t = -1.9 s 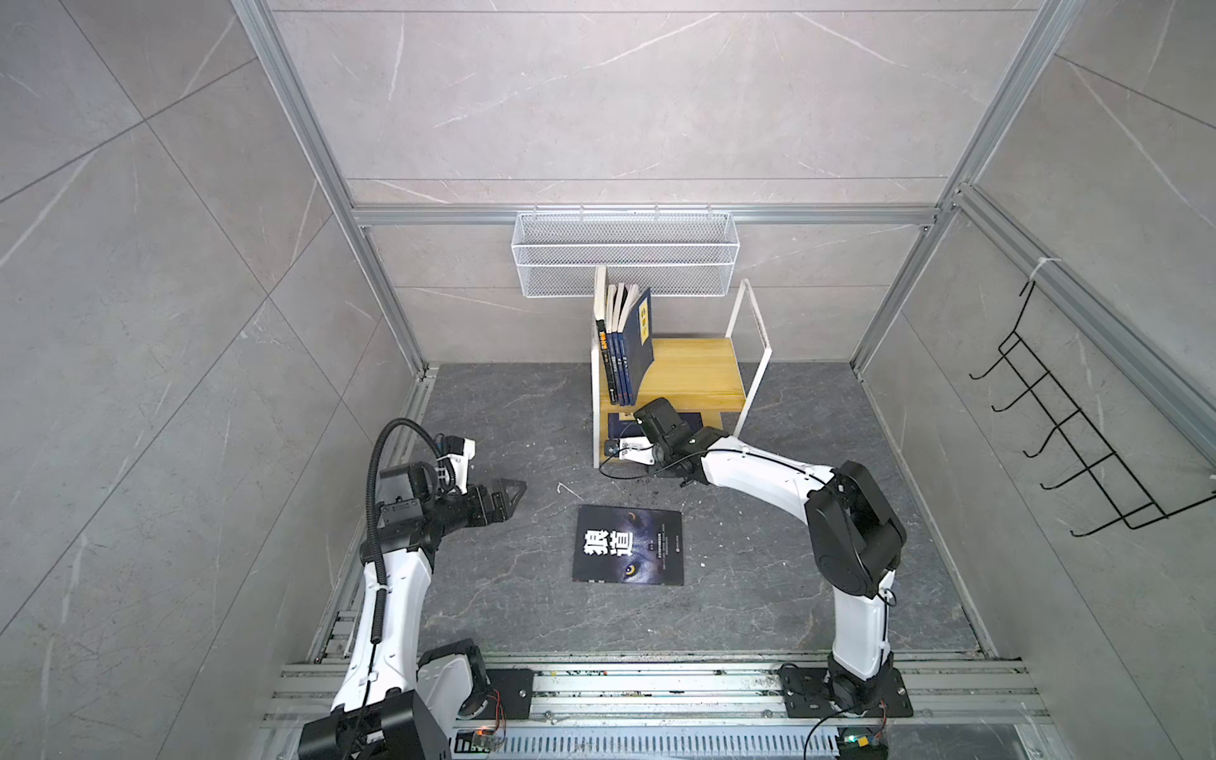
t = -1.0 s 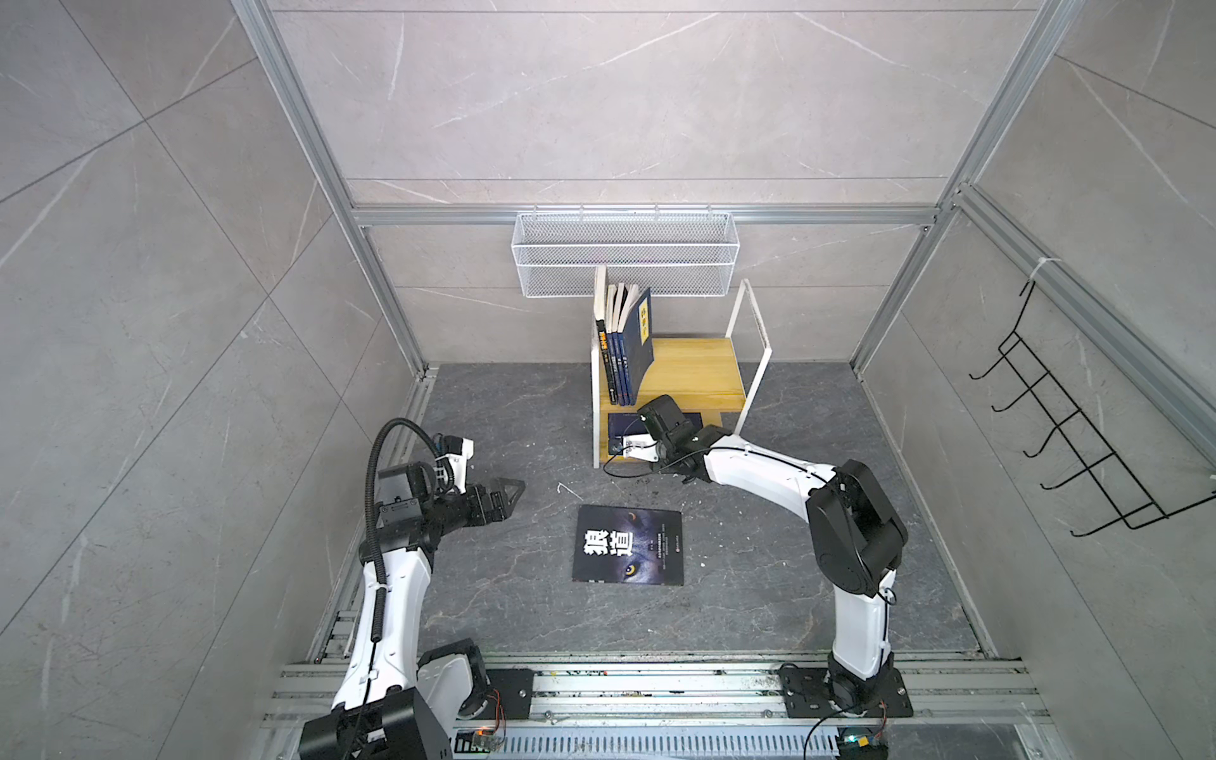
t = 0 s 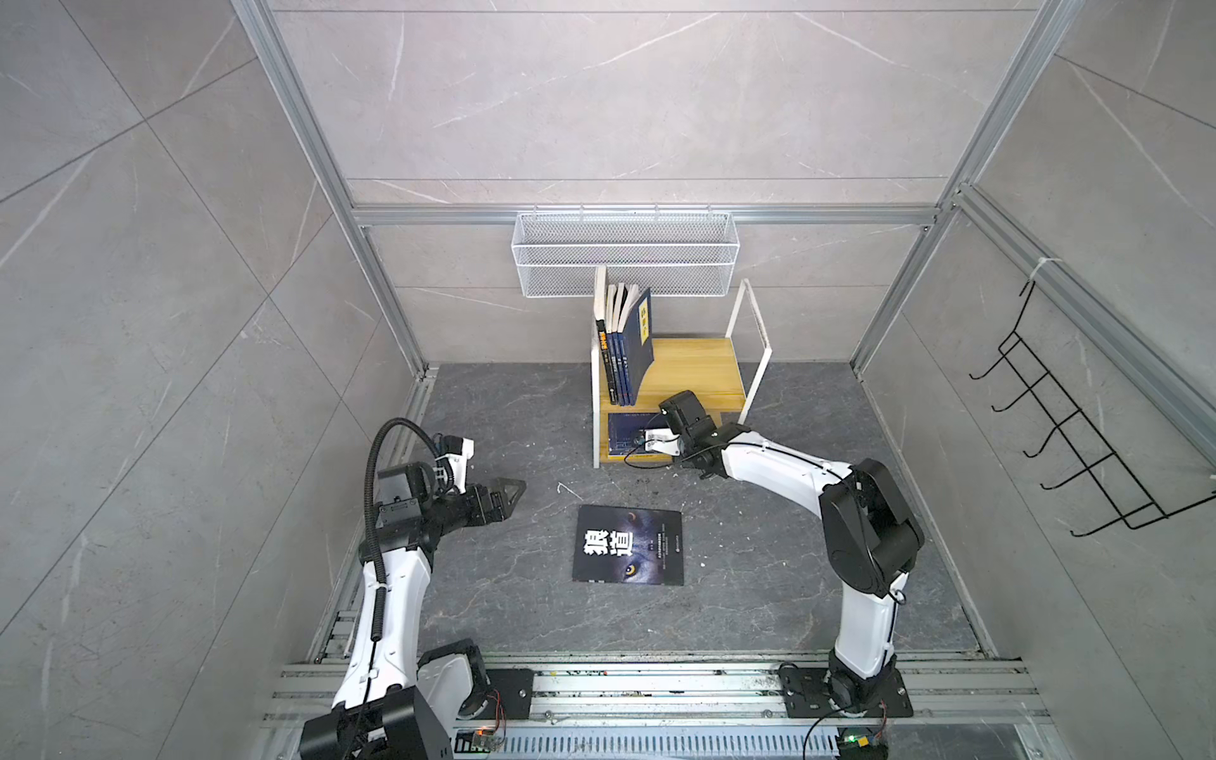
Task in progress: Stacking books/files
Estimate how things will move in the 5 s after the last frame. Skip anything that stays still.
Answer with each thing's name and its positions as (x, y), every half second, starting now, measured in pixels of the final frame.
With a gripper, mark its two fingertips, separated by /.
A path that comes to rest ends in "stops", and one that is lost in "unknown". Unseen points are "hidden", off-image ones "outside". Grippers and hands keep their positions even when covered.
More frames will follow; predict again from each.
black book with wolf cover: (629, 545) (629, 545) (629, 545) (629, 545) (629, 545) (629, 540) (629, 534) (636, 527) (636, 526) stops
robot's left gripper: (487, 490)/(523, 485) (498, 486)/(528, 482) (538, 504)/(561, 497) (557, 527)/(579, 516) (571, 538)/(591, 525) (581, 533)/(594, 523) (590, 520)/(593, 518) (595, 514)/(597, 512) (596, 514)/(598, 512) (596, 514)/(598, 512) (578, 512)/(592, 500)
robot's right gripper: (686, 445)/(687, 423) (682, 444)/(686, 420) (695, 488)/(714, 475) (687, 541)/(702, 537) (682, 556)/(693, 553) (672, 551)/(683, 549) (671, 547)/(683, 544) (661, 570)/(681, 551) (636, 586)/(650, 554) (645, 557)/(648, 553) (655, 556)/(657, 553)

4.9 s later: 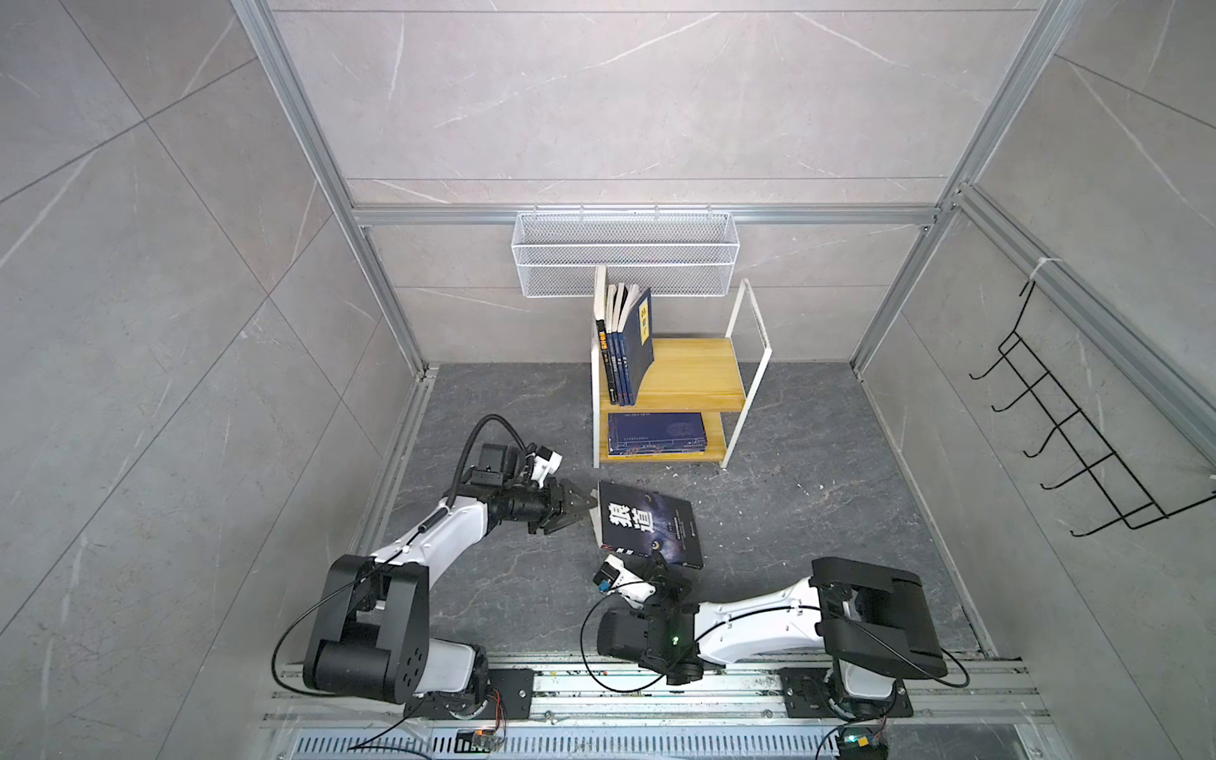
black book with wolf cover: (646, 524) (643, 516) (664, 477) (686, 494) (692, 522) (692, 522) (692, 522) (684, 519) (662, 531) (641, 543) (619, 555)
robot's left gripper: (582, 515)/(595, 503) (534, 489)/(558, 479) (487, 477)/(519, 472) (490, 483)/(525, 488) (490, 477)/(526, 483) (538, 494)/(562, 488) (564, 510)/(585, 498) (564, 509)/(584, 497) (568, 515)/(589, 502) (578, 521)/(601, 508) (572, 519)/(598, 510)
robot's right gripper: (653, 556)/(655, 553) (666, 547)/(669, 544) (678, 507)/(682, 504) (723, 374)/(725, 374) (688, 432)/(728, 421) (714, 502)/(754, 502) (709, 507)/(742, 516) (711, 510)/(720, 513) (704, 512)/(705, 512) (676, 548)/(677, 548) (638, 526)/(641, 524)

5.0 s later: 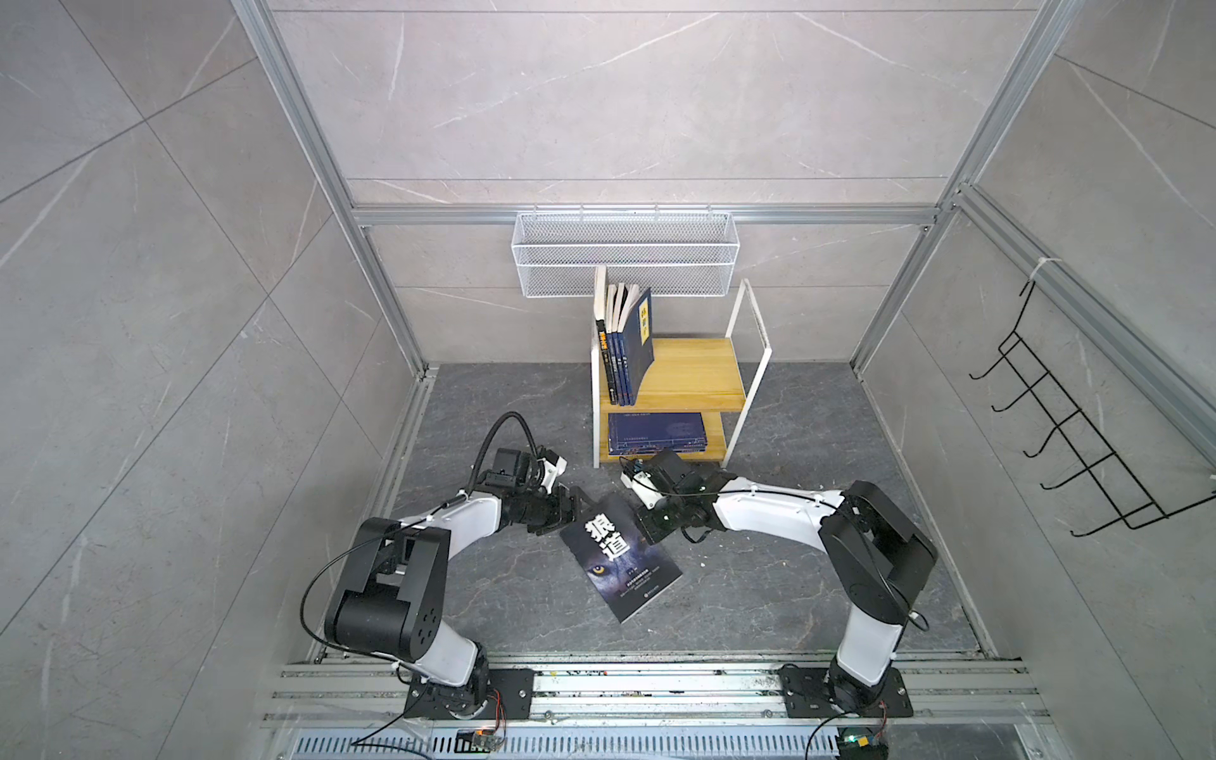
black book with wolf cover: (619, 555) (619, 555) (616, 553) (600, 546) (591, 541) (598, 549) (610, 560) (609, 560) (610, 554) (620, 541) (643, 538)
robot's left gripper: (572, 519)/(598, 510) (579, 523)/(597, 515) (578, 503)/(602, 497) (575, 509)/(595, 506) (561, 493)/(591, 495) (565, 509)/(581, 510) (571, 514)/(589, 513) (568, 507)/(589, 508) (578, 515)/(594, 516) (587, 513)/(589, 513) (601, 516)/(602, 515)
robot's right gripper: (638, 526)/(641, 524) (666, 528)/(671, 525) (678, 573)/(680, 572) (656, 555)/(657, 555) (661, 553)/(662, 552) (661, 552)/(662, 551) (657, 541)/(658, 541) (675, 593)/(676, 592) (662, 584)/(663, 583) (676, 560)/(677, 559) (702, 556)/(726, 546)

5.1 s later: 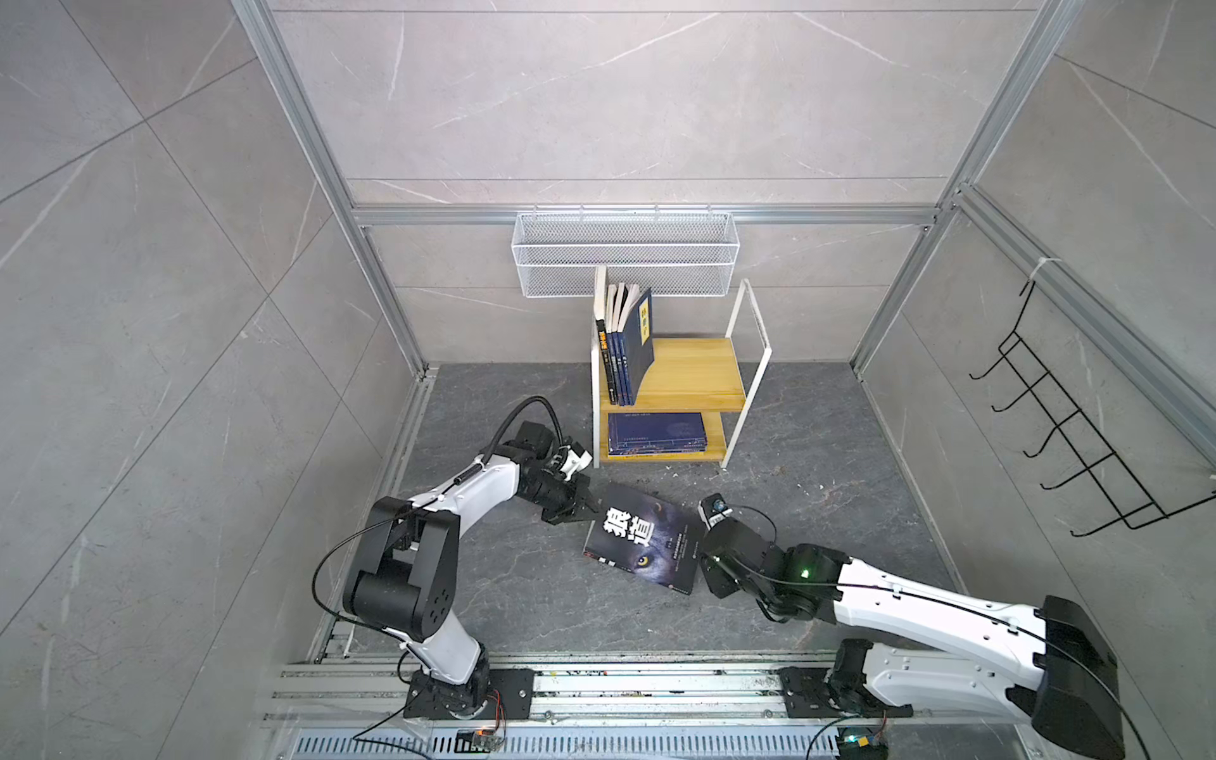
black book with wolf cover: (646, 538) (649, 536) (648, 536) (651, 534) (655, 481) (698, 365) (671, 336) (648, 334) stops
robot's left gripper: (602, 515)/(603, 514) (606, 513)/(607, 512) (605, 514)/(606, 514) (577, 503)/(592, 495) (520, 481)/(552, 474) (496, 477)/(530, 474) (486, 474)/(523, 471) stops
robot's right gripper: (700, 558)/(726, 545) (639, 579)/(663, 547) (634, 575)/(654, 547) (654, 556)/(657, 552) (675, 518)/(680, 514) (704, 406)/(711, 405) (672, 368)/(679, 368) (645, 357)/(652, 357) (633, 358)/(644, 357) (631, 379)/(649, 376) (649, 393)/(666, 389)

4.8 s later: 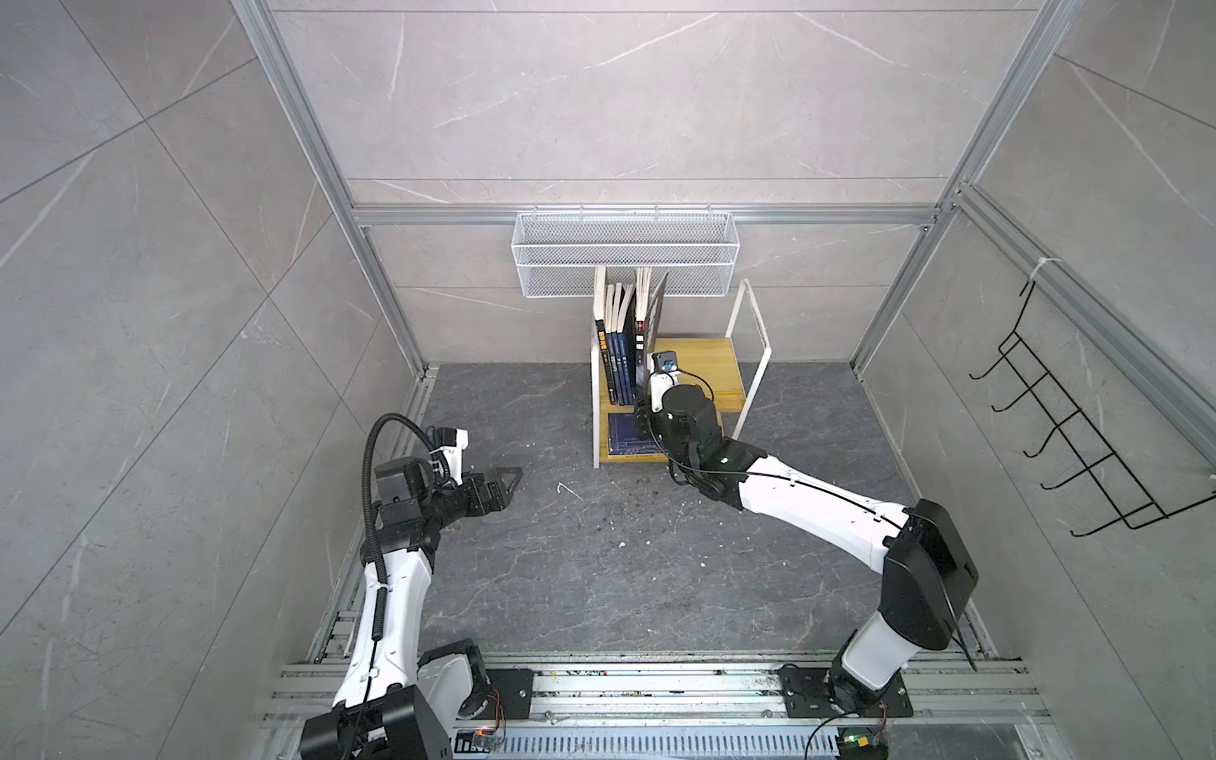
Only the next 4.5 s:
robot's right gripper: (632, 390)/(653, 385) (674, 350)/(684, 349) (637, 324)/(648, 322) (644, 334)/(656, 331) (676, 331)/(697, 326) (733, 400)/(791, 386) (770, 474)/(824, 467) (767, 476)/(816, 475) (771, 465)/(818, 468) (773, 476)/(820, 479)

